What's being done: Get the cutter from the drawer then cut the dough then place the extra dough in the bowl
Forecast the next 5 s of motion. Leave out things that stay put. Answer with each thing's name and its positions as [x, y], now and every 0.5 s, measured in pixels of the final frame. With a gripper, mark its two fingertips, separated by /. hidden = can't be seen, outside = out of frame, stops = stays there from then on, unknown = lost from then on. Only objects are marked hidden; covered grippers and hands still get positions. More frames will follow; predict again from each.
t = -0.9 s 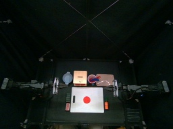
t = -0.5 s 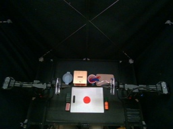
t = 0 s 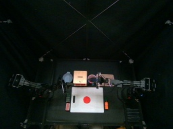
wooden drawer with red front: [80, 80] [80, 80] [80, 80] [80, 80] [80, 80] [80, 80] [80, 80] [80, 82] [80, 84] stops
left gripper: [74, 85]/[74, 84] [77, 88]/[77, 87] [80, 87]/[79, 86] [82, 87]/[80, 86] [82, 86]/[80, 86] [82, 86]/[80, 85] [81, 86]/[80, 86] [81, 89]/[80, 88] [81, 91]/[80, 90] [81, 92]/[80, 91] [81, 92]/[80, 92]
right gripper: [89, 80]/[89, 79] [77, 76]/[77, 75] [77, 77]/[77, 76] stops

